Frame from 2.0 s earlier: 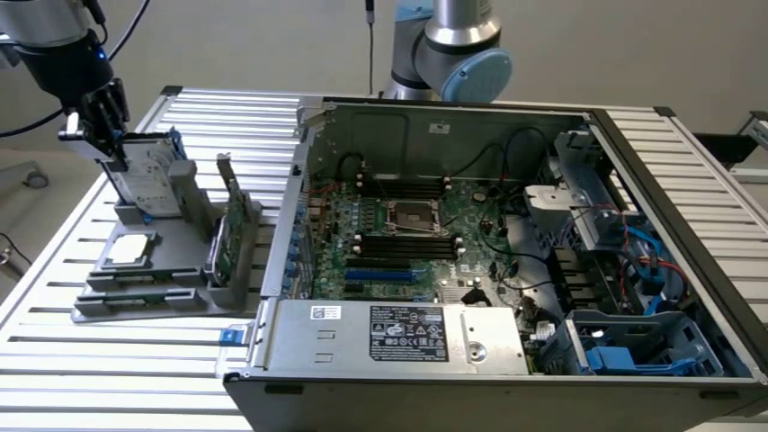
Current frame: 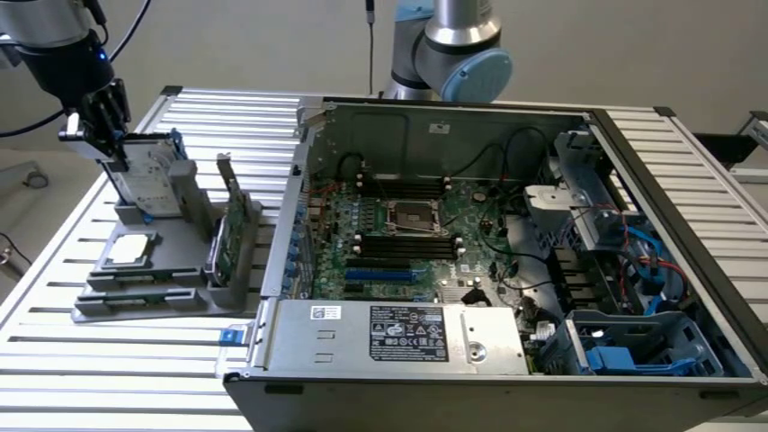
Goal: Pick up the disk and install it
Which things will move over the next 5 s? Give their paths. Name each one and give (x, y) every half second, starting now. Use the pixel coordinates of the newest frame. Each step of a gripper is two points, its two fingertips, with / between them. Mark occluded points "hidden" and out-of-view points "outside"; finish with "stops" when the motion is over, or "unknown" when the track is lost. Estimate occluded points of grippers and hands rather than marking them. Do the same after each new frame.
hard disk in blue caddy: (152, 175) (152, 175) (152, 175) (152, 175) (152, 175) (152, 174) (151, 173) (144, 164) (138, 156) (133, 148) (133, 146)
gripper: (126, 157)/(120, 168) (126, 158)/(121, 169) (126, 158)/(121, 169) (126, 158)/(121, 169) (126, 158)/(121, 169) (126, 158)/(121, 169) (124, 154)/(119, 165) (118, 143)/(113, 154) (112, 132)/(106, 143) (107, 123)/(101, 134) (106, 121)/(100, 132)

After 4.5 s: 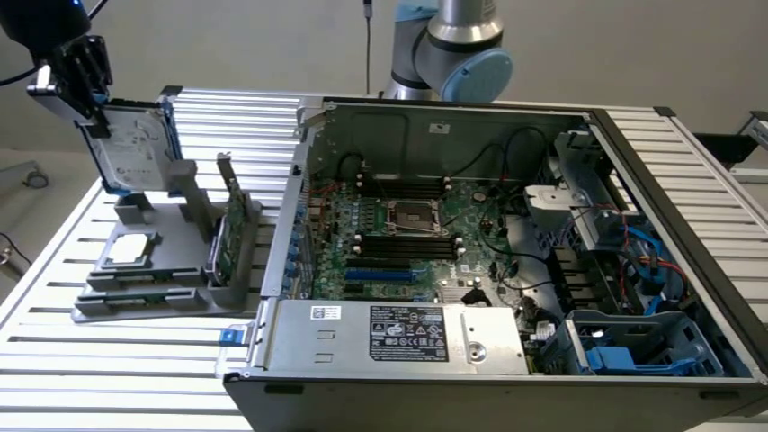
hard disk in blue caddy: (133, 148) (133, 146) (132, 145) (132, 144) (129, 136) (127, 128) (124, 120) (123, 113) (127, 108) (130, 103) (141, 96)
gripper: (107, 123)/(101, 134) (106, 121)/(100, 132) (106, 120)/(100, 131) (107, 120)/(101, 131) (106, 118)/(100, 129) (101, 108)/(95, 119) (95, 95)/(88, 105) (94, 86)/(87, 97) (96, 80)/(89, 91) (102, 74)/(96, 85) (110, 69)/(104, 79)

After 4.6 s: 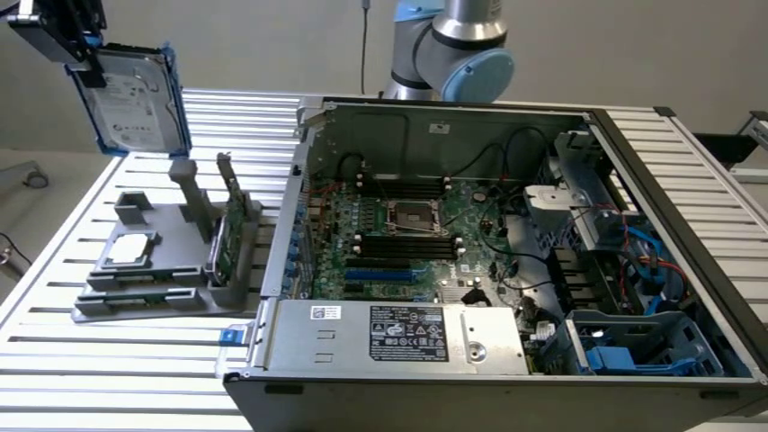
hard disk in blue caddy: (131, 102) (144, 95) (157, 88) (171, 81) (185, 73) (201, 65) (217, 57) (238, 49) (257, 44) (278, 42) (298, 42)
gripper: (104, 73)/(97, 84) (112, 68)/(106, 78) (123, 61)/(117, 72) (140, 53)/(134, 64) (157, 44)/(152, 54) (173, 31)/(169, 42) (190, 19)/(186, 29) (208, 14)/(205, 24) (228, 11)/(225, 21) (248, 7)/(246, 17) (268, 9)/(267, 20)

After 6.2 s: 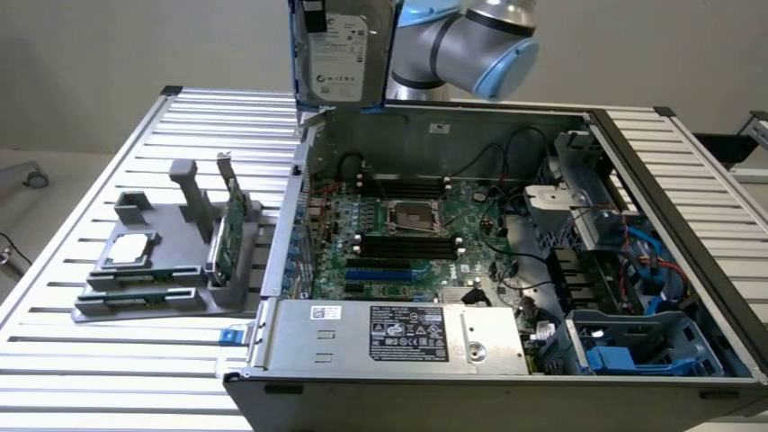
hard disk in blue caddy: (343, 47) (361, 52) (377, 56) (398, 62) (416, 68) (430, 72) (445, 77) (459, 77) (473, 78) (486, 79) (501, 79)
gripper: (314, 16)/(314, 28) (331, 21)/(333, 33) (348, 26)/(350, 38) (366, 31)/(368, 44) (383, 37)/(386, 50) (398, 43)/(402, 56) (412, 49)/(417, 62) (428, 49)/(433, 63) (444, 50)/(449, 64) (455, 52)/(461, 66) (465, 51)/(471, 65)

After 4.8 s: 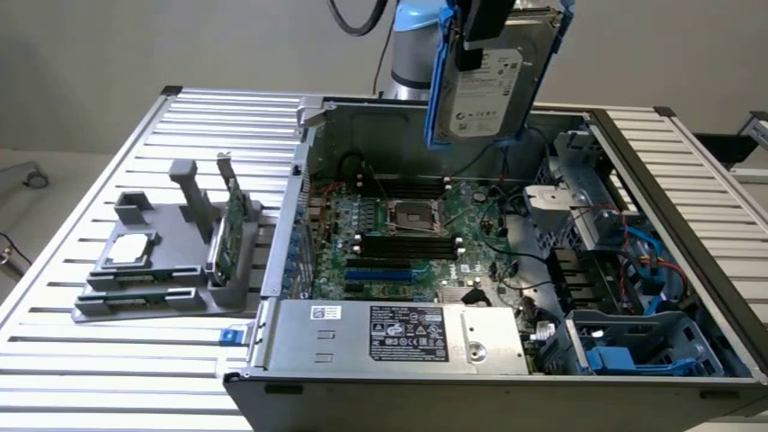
hard disk in blue caddy: (494, 79) (512, 79) (526, 81) (535, 83) (543, 86) (550, 88) (556, 91) (567, 94) (579, 100) (593, 106) (606, 113)
gripper: (460, 52)/(467, 66) (475, 50)/(482, 64) (492, 54)/(499, 68) (500, 57)/(508, 71) (506, 60)/(515, 74) (512, 64)/(521, 77) (517, 66)/(527, 79) (527, 69)/(537, 83) (539, 74)/(550, 89) (553, 80)/(564, 95) (564, 87)/(576, 102)

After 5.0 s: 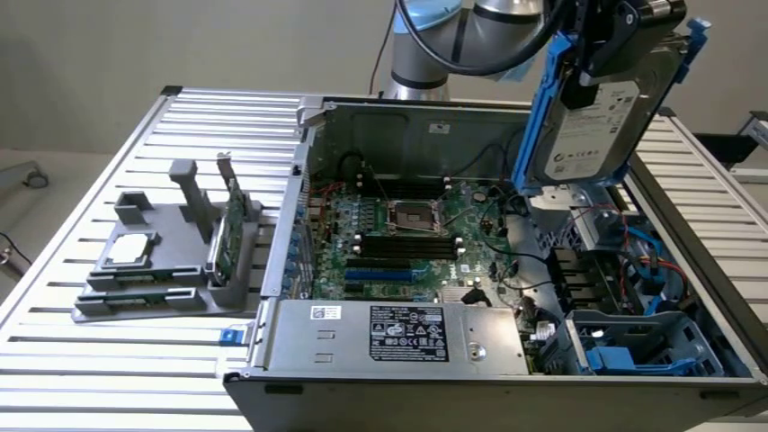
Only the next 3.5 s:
hard disk in blue caddy: (606, 113) (616, 120) (630, 127) (646, 134) (658, 144) (671, 154) (684, 164) (697, 173)
gripper: (564, 87)/(576, 102) (573, 93)/(586, 110) (583, 100)/(597, 117) (599, 108)/(614, 125) (616, 116)/(632, 134) (630, 126)/(647, 145) (642, 136)/(661, 157) (654, 148)/(674, 170)

